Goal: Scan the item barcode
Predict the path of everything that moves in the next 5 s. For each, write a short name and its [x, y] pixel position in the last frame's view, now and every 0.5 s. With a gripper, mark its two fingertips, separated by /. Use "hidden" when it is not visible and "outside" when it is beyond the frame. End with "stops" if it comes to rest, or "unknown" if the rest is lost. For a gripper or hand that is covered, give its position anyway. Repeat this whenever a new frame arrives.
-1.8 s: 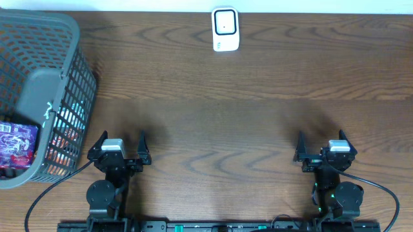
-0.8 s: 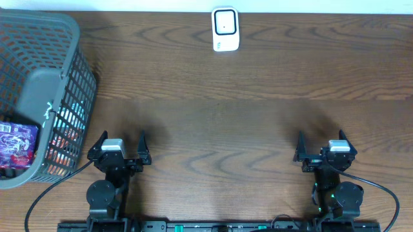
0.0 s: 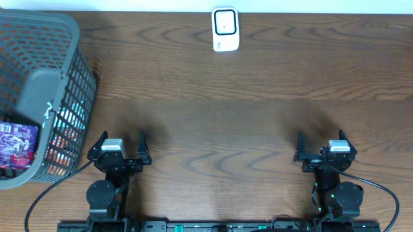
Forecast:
robot's left gripper: [107, 132]/[141, 132] [107, 132]/[141, 132] [107, 132]/[141, 132] [107, 132]/[141, 132] [107, 132]/[141, 132] [107, 132]/[141, 132] [108, 132]/[143, 132] [144, 128]/[165, 139] [128, 121]/[152, 138] [78, 88]/[116, 91] outside/[8, 30]

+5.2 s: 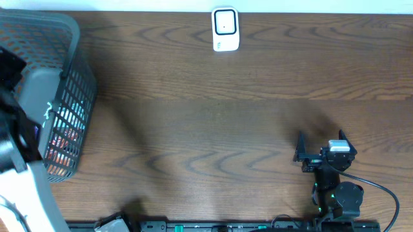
purple square packet: [15, 146] [15, 146] [15, 146] [15, 146] [16, 146] [16, 142] [17, 137] [17, 137] [17, 137] [16, 137] hidden
robot's left gripper: outside outside outside outside/[5, 118] outside/[19, 128] [2, 133]/[4, 132] outside outside/[17, 109] outside/[22, 129] [5, 134]/[7, 133] outside

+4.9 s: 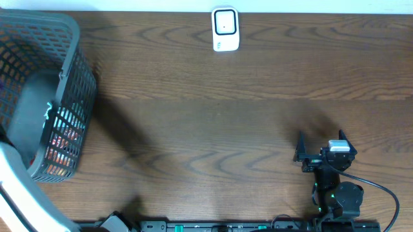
purple square packet: hidden [32, 21] [136, 61] [212, 90] stops
red-brown candy bar: [57, 144] [57, 144] [57, 144] [57, 144] hidden hidden [57, 144] [56, 143] [52, 136] [17, 61] [150, 53]
robot's left gripper: outside [56, 1]/[57, 0] [190, 73]/[192, 72] [194, 81]/[215, 79] [17, 55]/[40, 37] outside/[3, 118] [31, 170]/[39, 149] [44, 158]/[52, 140] [44, 142]/[45, 140] outside [148, 46]/[150, 46]

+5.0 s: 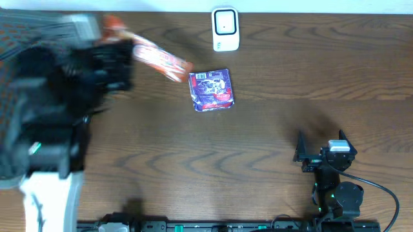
red-brown candy bar: [147, 51] [190, 89] [182, 99] stops
robot's left gripper: [138, 43]/[140, 43] [183, 76]/[185, 76] [166, 68]/[186, 79] [22, 67]/[49, 50] [9, 119]/[18, 94] [55, 116]/[64, 97] [61, 111]/[65, 106] [34, 100]/[34, 99] [12, 107]/[28, 78] [48, 126]/[62, 98] [63, 117]/[71, 105]

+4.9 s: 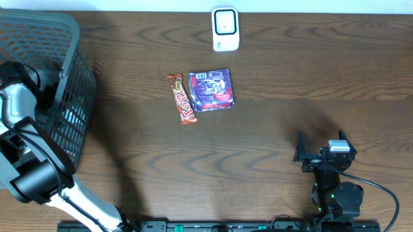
teal packet: [63, 113] [62, 110] [58, 63] [135, 53] [213, 76] [241, 90] stops
robot's left gripper: [60, 122]/[73, 98] [61, 107]/[62, 105] [9, 54]/[11, 51] [157, 46]/[160, 46] [225, 70]/[228, 69] [228, 85]/[244, 83] [162, 29]/[180, 23] [4, 107]/[15, 85] [31, 152]/[35, 131] [54, 152]/[62, 132] [59, 164]/[67, 144]

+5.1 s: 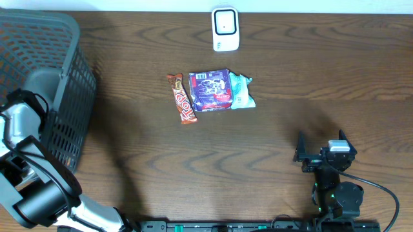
small orange pack: hidden hidden hidden [119, 76] [161, 89] [172, 103] [171, 110] stops
robot's left gripper: [61, 166]/[69, 147] [62, 158]/[63, 156] [13, 112]/[14, 110] [93, 72]/[95, 71] [174, 90]/[176, 90] [179, 94]/[181, 94] [168, 92]/[189, 91] [82, 97]/[117, 83] [79, 125]/[113, 108] stops
robot's right gripper: [301, 131]/[337, 130] [301, 131]/[337, 130] [301, 131]/[337, 130] [301, 131]/[337, 130] [301, 131]/[337, 130] [301, 131]/[337, 130] [301, 131]/[337, 130] [301, 131]/[338, 130] [301, 131]/[337, 130] [302, 130]/[339, 129] [287, 134]/[317, 124]

